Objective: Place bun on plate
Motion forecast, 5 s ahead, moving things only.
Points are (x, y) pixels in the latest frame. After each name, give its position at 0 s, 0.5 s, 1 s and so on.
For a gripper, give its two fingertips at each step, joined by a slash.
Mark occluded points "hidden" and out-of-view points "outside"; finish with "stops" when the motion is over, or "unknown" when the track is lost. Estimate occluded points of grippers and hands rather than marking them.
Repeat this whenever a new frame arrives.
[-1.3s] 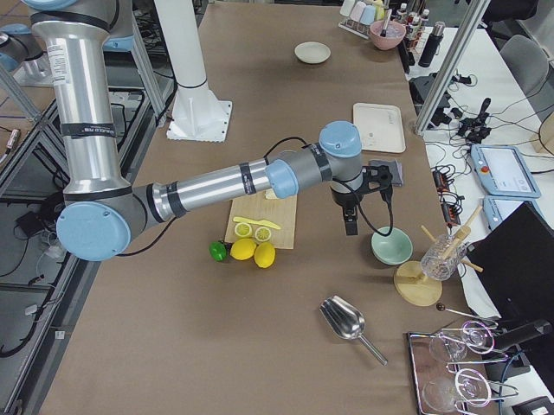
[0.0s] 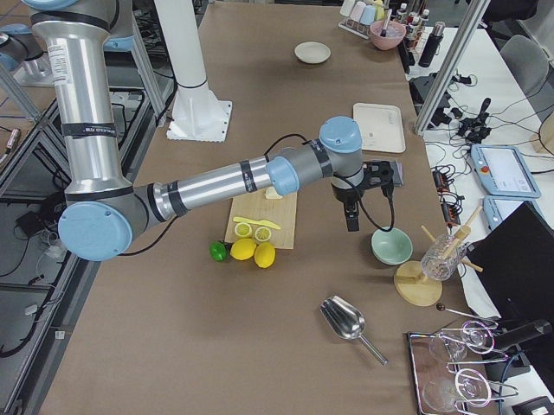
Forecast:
round cream plate: (313, 53) (313, 53) (313, 53) (313, 53) (313, 53) (313, 53) (317, 54) (321, 55) (320, 65) (311, 84) (302, 99)
robot's left gripper: outside outside (337, 9)/(333, 16) (331, 29)/(326, 35) (326, 39)/(320, 45) (322, 45)/(317, 50) (320, 49)/(318, 51) (325, 48)/(324, 49) (334, 49)/(333, 49) (322, 69)/(322, 69) (302, 98)/(302, 99)
robot's right gripper: (351, 201)/(354, 229) (353, 196)/(356, 223) (353, 191)/(357, 218) (354, 187)/(359, 214) (355, 187)/(360, 214) (356, 187)/(360, 214) (357, 188)/(362, 214) (357, 188)/(362, 215) (356, 188)/(361, 215) (355, 186)/(360, 213) (356, 183)/(362, 209)

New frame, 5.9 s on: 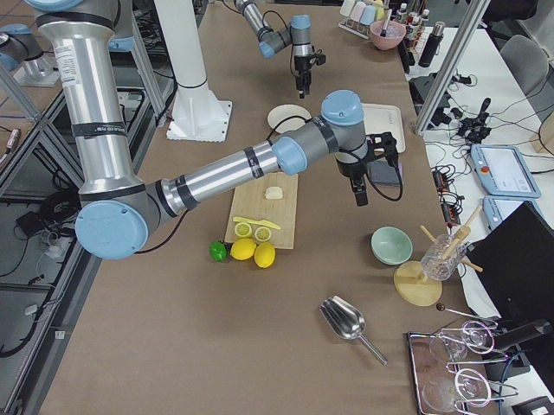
small pale bun: (274, 193) (274, 193) (274, 193) (274, 193) (274, 194) (274, 195) (287, 172) (291, 149) (292, 126) (294, 111) (294, 114)
robot's left gripper: (310, 92)/(305, 95) (331, 48)/(327, 51) (345, 28)/(340, 32) (349, 23)/(344, 28) (350, 22)/(346, 29) (351, 23)/(346, 30) (350, 23)/(346, 30) (350, 24)/(346, 31) (349, 26)/(345, 33) stops
robot's right gripper: (356, 176)/(362, 202) (341, 157)/(347, 180) (312, 156)/(315, 177) (287, 174)/(291, 193) (275, 184)/(279, 202) (274, 193)/(276, 200) (290, 166)/(291, 169) (307, 126)/(308, 128) (301, 106)/(302, 108) (292, 107)/(294, 108) (283, 108)/(290, 117)

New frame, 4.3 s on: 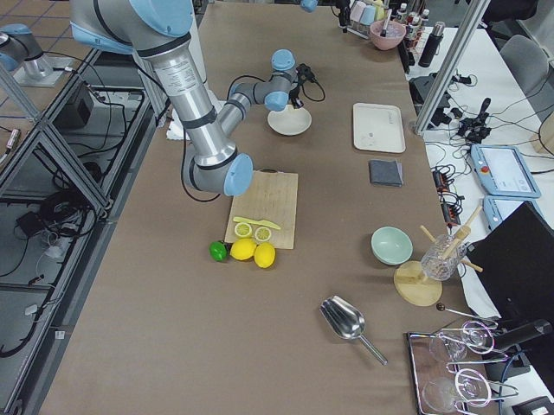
robot's left gripper: (348, 27)/(345, 34) (347, 28)/(344, 35) (348, 28)/(345, 35) (349, 27)/(346, 35) (352, 14)/(351, 21) outside/(354, 4) outside outside outside outside outside
robot's right gripper: (295, 106)/(296, 107) (286, 110)/(290, 115) (281, 101)/(292, 115) (288, 98)/(298, 113) (318, 104)/(327, 121) (348, 120)/(356, 139) (365, 156)/(372, 178) (371, 173)/(381, 196) (372, 186)/(381, 210) (365, 207)/(371, 234) (354, 216)/(358, 244)

